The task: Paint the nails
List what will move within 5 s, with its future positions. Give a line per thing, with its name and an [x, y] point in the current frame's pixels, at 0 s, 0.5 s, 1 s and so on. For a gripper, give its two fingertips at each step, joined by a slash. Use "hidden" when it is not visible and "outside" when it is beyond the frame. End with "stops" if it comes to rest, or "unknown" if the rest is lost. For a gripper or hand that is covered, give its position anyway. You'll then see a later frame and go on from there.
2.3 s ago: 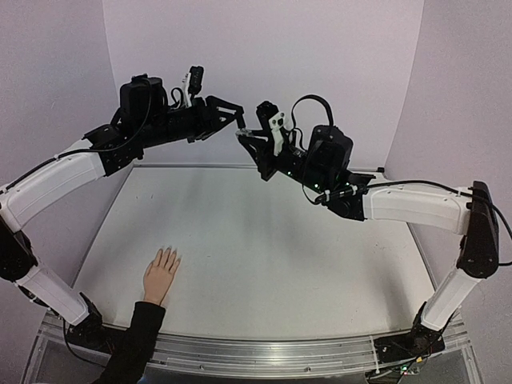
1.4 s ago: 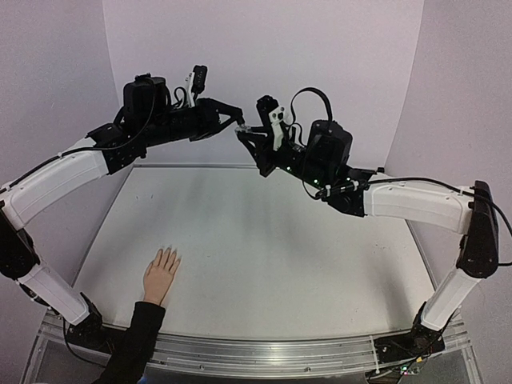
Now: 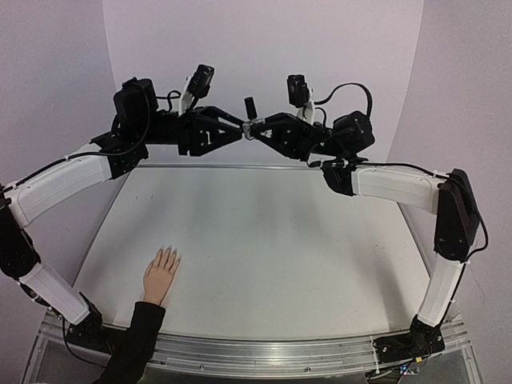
clear nail polish bottle with black cap: [253, 121] [279, 114] [273, 127] [270, 130] [270, 127] [269, 126] [265, 132] [259, 131] [265, 123] [265, 119] [258, 120]
left gripper: [242, 135]/[244, 125] [229, 106]/[227, 102] [271, 105]/[270, 101] [265, 114]/[275, 102] [264, 118]/[273, 110] [268, 117]/[272, 113] [268, 120]/[268, 117] [261, 115]/[262, 109] [249, 109]/[258, 102] [246, 108]/[258, 101] [255, 112]/[262, 107]
right gripper: [250, 131]/[257, 125] [273, 124]/[280, 119] [267, 138]/[275, 132] [265, 140]/[273, 135] [265, 137]/[273, 131] [264, 135]/[272, 129] [261, 142]/[268, 135] [256, 141]/[263, 134] [260, 134]/[268, 127] [259, 129]/[268, 124] [253, 129]/[262, 123]

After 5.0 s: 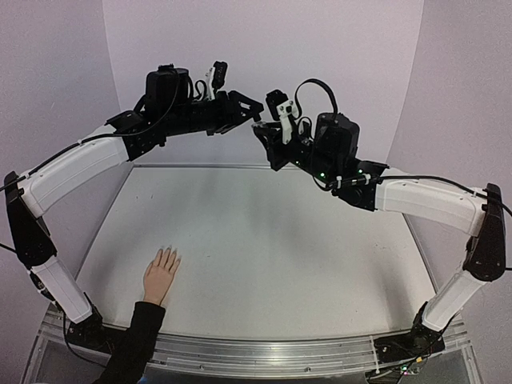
left gripper: [255, 112]/[262, 107] [256, 110]/[257, 106] [251, 114]/[250, 109] [249, 115]/[250, 110] [248, 116]/[251, 111] [247, 117]/[252, 112] [250, 115]/[253, 111] [256, 111]/[254, 106] [253, 104]/[251, 100] [244, 114]/[256, 105] [250, 115]/[257, 110]
right gripper: [253, 129]/[262, 123] [252, 127]/[261, 121] [247, 136]/[255, 129] [245, 136]/[253, 129] [244, 133]/[253, 126] [243, 130]/[252, 124] [244, 129]/[253, 123] [247, 129]/[255, 122] [255, 127]/[263, 120] [249, 132]/[257, 127] [247, 128]/[256, 122]

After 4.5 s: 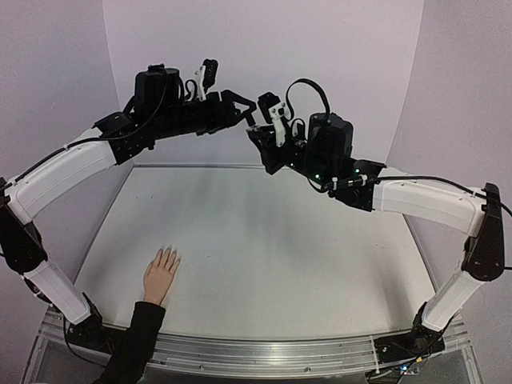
clear nail polish bottle with black cap: [252, 125] [251, 119] [255, 119] [260, 118] [263, 118] [258, 119] [253, 120] [251, 119] [253, 119] [255, 123] [248, 123]
left gripper: [243, 114]/[256, 106] [250, 115]/[257, 110] [253, 113]/[257, 109] [256, 111]/[257, 107] [257, 110]/[257, 106] [255, 113]/[255, 109] [253, 116]/[254, 112] [252, 115]/[253, 112] [253, 109]/[251, 105] [247, 104]/[246, 100] [242, 114]/[251, 108]
right gripper: [248, 133]/[257, 127] [247, 127]/[256, 122] [251, 127]/[259, 121] [255, 127]/[263, 121] [257, 127]/[265, 121] [252, 128]/[261, 121] [248, 128]/[257, 122] [246, 128]/[255, 122] [250, 129]/[258, 122] [250, 133]/[258, 126] [244, 132]/[253, 126]

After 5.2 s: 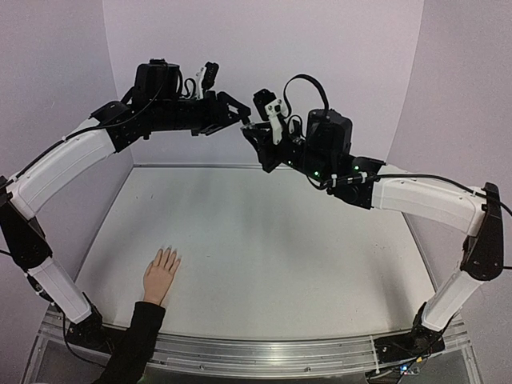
clear nail polish bottle with black cap: [246, 122] [247, 122] [246, 128] [244, 135] [246, 134] [249, 129] [252, 125] [251, 121] [248, 123] [249, 139] [251, 150]
left gripper: [242, 117]/[250, 111] [247, 117]/[251, 112] [238, 114]/[246, 106] [229, 111]/[242, 100] [231, 110]/[243, 100] [240, 111]/[247, 103] [248, 112]/[251, 106] [252, 107]/[253, 102] [257, 109]/[257, 104] [247, 125]/[252, 120] [243, 138]/[251, 133]
right gripper: [242, 131]/[251, 125] [242, 130]/[252, 124] [242, 137]/[251, 130] [241, 143]/[250, 136] [242, 143]/[251, 136] [245, 138]/[254, 131] [247, 133]/[257, 126] [247, 129]/[255, 122] [245, 132]/[253, 124] [248, 149]/[256, 140] [250, 160]/[258, 151]

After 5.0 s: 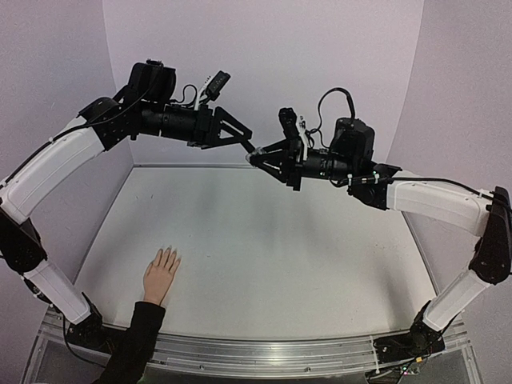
clear nail polish bottle with black cap: [251, 150] [251, 150] [243, 139] [242, 142] [254, 137] [254, 131] [256, 130] [255, 127] [248, 118] [240, 136] [242, 144]
left gripper: [243, 139]/[252, 134] [248, 148]/[251, 145] [241, 139]/[243, 136] [246, 145]/[243, 137] [237, 131]/[244, 120] [242, 119]/[251, 107] [248, 122]/[253, 115] [250, 122]/[251, 117] [246, 114]/[243, 108] [245, 123]/[244, 118] [247, 128]/[246, 123]
right gripper: [250, 160]/[258, 151] [250, 160]/[258, 151] [241, 149]/[250, 140] [240, 151]/[249, 142] [250, 146]/[259, 138] [250, 140]/[260, 133] [251, 137]/[261, 131] [250, 135]/[259, 128] [246, 128]/[255, 120] [237, 145]/[245, 138] [238, 152]/[246, 145]

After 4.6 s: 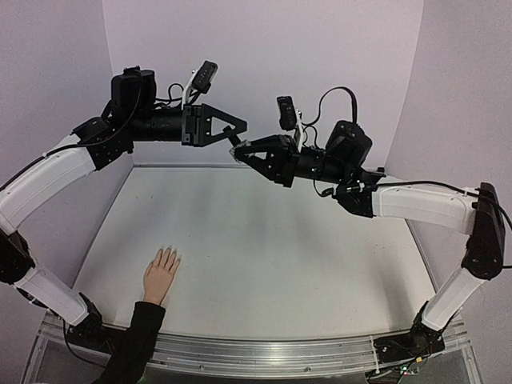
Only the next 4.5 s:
clear nail polish bottle with black cap: [238, 145] [243, 144] [245, 143] [244, 142] [230, 170] [242, 213] [241, 221] stops
left gripper: [246, 128]/[246, 123] [247, 127]/[246, 123] [246, 128]/[246, 123] [244, 130]/[244, 126] [228, 164]/[232, 158] [241, 216]/[246, 211] [240, 223]/[247, 220] [237, 217]/[243, 207] [185, 189]/[185, 173] [128, 198]/[123, 176]
right gripper: [234, 154]/[242, 146] [239, 152]/[247, 145] [240, 151]/[250, 142] [239, 151]/[251, 139] [287, 179]/[313, 162] [343, 170]/[364, 174] [350, 176]/[370, 182] [357, 182]/[371, 187] [374, 191]/[384, 195] [386, 208]/[397, 211]

